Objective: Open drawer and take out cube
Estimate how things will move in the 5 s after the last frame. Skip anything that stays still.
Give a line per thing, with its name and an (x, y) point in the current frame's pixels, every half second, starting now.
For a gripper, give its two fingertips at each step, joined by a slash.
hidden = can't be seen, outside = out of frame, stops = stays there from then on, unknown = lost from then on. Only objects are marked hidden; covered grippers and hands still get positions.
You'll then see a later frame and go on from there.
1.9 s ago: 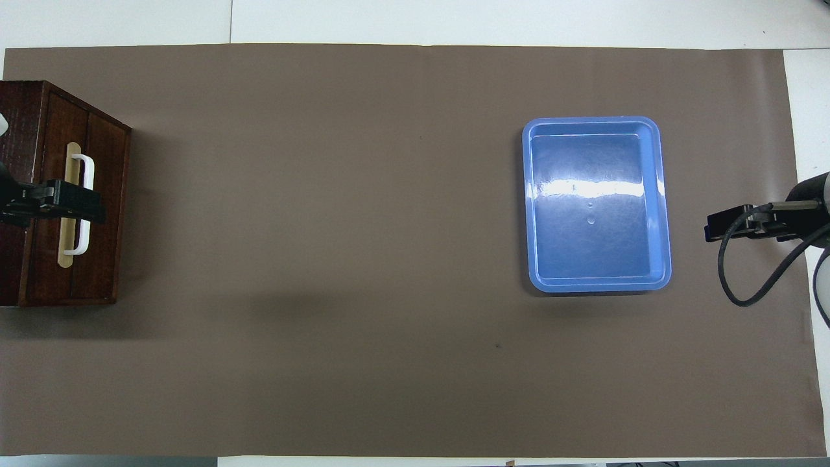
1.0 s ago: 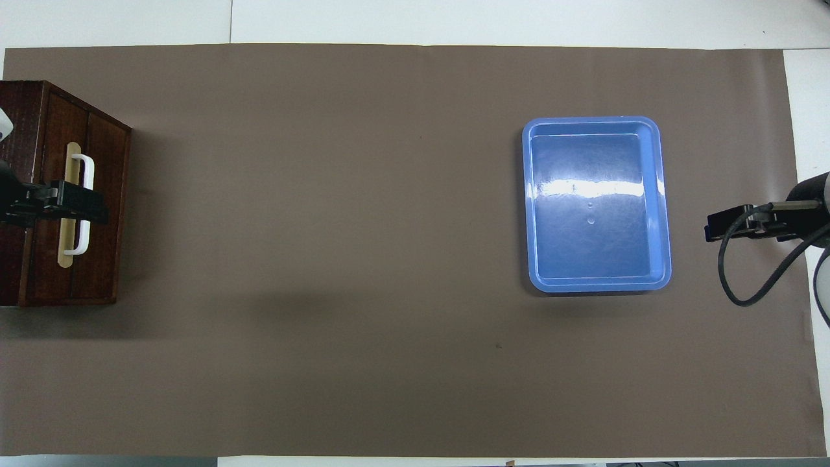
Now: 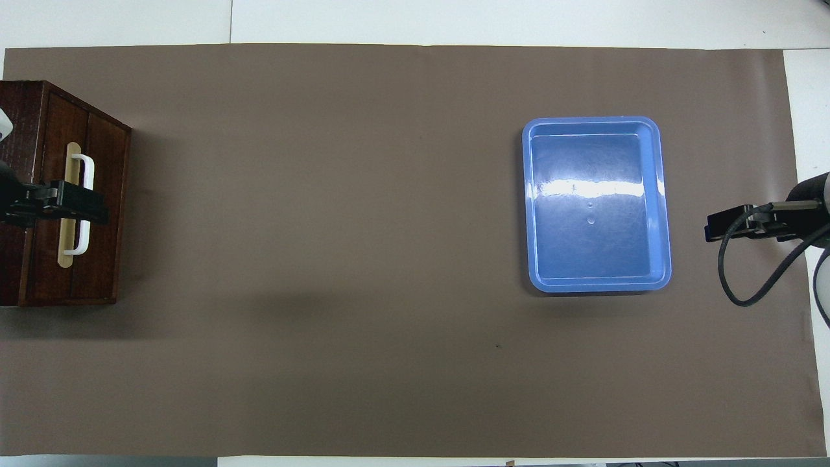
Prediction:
wooden drawer with white handle: (26, 198) (26, 198) (26, 198) (26, 198) (26, 198) (26, 198) (34, 198) (74, 198) (90, 198) stops
robot's left gripper: (101, 213)/(30, 216) (101, 213)/(30, 216) (101, 213)/(30, 216) (101, 208)/(28, 209) (118, 201)/(48, 191) (133, 203)/(72, 192) (145, 207)/(88, 197) (200, 201)/(145, 191) (211, 200)/(157, 191) (194, 179)/(133, 174) (113, 133)/(59, 166)

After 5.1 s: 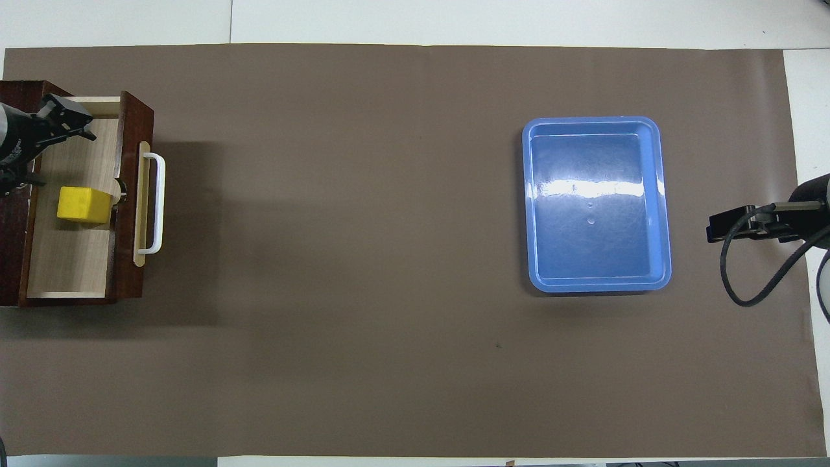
yellow cube: (84, 205) (84, 205) (84, 205) (84, 205) (79, 196) (106, 181) (219, 171) (306, 180) (348, 195) stops
robot's left gripper: (83, 133)/(37, 175) (68, 154)/(52, 208) (68, 164)/(64, 217) (74, 171)/(70, 222) (74, 179)/(71, 210) (86, 160)/(79, 195) (209, 155)/(211, 190) (294, 165)/(302, 201) (329, 178)/(337, 214) (327, 178)/(336, 214) (321, 181)/(329, 216)
robot's right gripper: (779, 233)/(712, 234) (780, 234)/(713, 234) (780, 234)/(713, 234) (780, 234)/(713, 234) (780, 234)/(713, 234) (780, 234)/(713, 234) (782, 243)/(715, 242) (786, 230)/(718, 226) (689, 216)/(637, 188) (568, 192)/(539, 142) (460, 218)/(436, 163)

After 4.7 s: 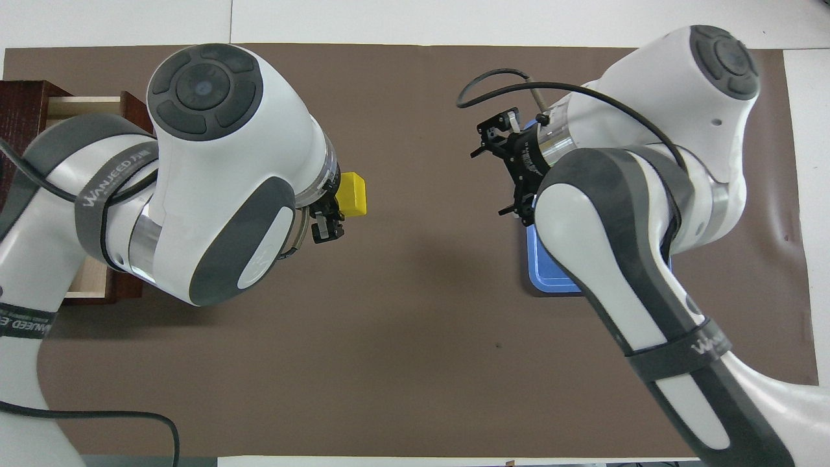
yellow cube: (346, 195) (339, 198) (354, 204) (363, 201) (361, 195) (363, 189) (366, 189) stops
robot's left gripper: (327, 179)/(335, 214) (319, 182)/(327, 217) (335, 189)/(343, 224) (342, 186)/(352, 220) (338, 184)/(352, 216) (339, 176)/(353, 208) (343, 176)/(357, 208) (347, 177)/(359, 210) (349, 180)/(361, 213) (349, 180)/(360, 213) (285, 155)/(296, 211)
robot's right gripper: (504, 206)/(478, 154) (450, 223)/(427, 167) (415, 211)/(397, 155) (400, 208)/(382, 152) (398, 213)/(382, 157) (395, 214)/(379, 158) (386, 223)/(367, 168) (382, 222)/(364, 172) (379, 208)/(367, 175) stops

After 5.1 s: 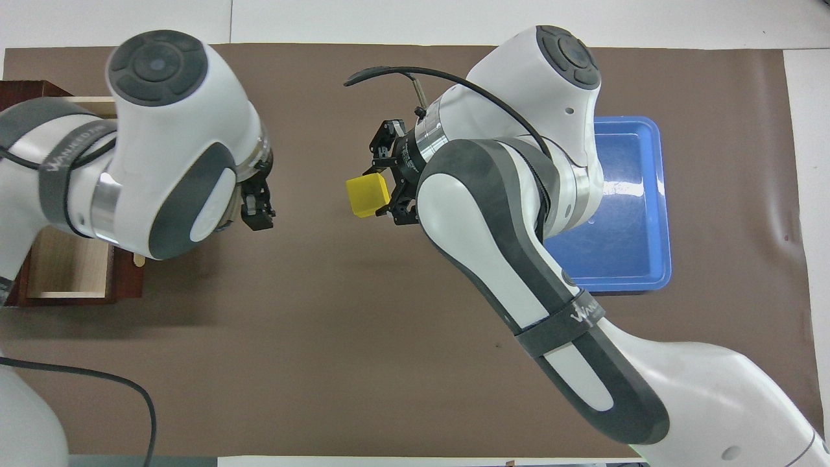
wooden drawer with white handle: (92, 198) (92, 198) (85, 197) (41, 197) (27, 198) stops
yellow cube: (368, 195) (491, 153) (595, 183) (602, 198) (598, 209) (591, 215) stops
robot's left gripper: (264, 155)/(274, 210) (158, 157)/(159, 210) (125, 153)/(122, 206) (72, 152)/(69, 206) (52, 154)/(48, 208) (81, 159)/(46, 209) (94, 200)/(28, 225) (113, 229)/(42, 237) stops
robot's right gripper: (379, 210)/(368, 177) (509, 164)/(500, 132) (612, 196)/(608, 167) (605, 215)/(602, 188) (601, 223)/(598, 196) (599, 228)/(596, 201) (601, 236)/(596, 191) (636, 230)/(624, 178) (717, 239)/(676, 188) (790, 238)/(723, 234) (800, 221)/(728, 224)

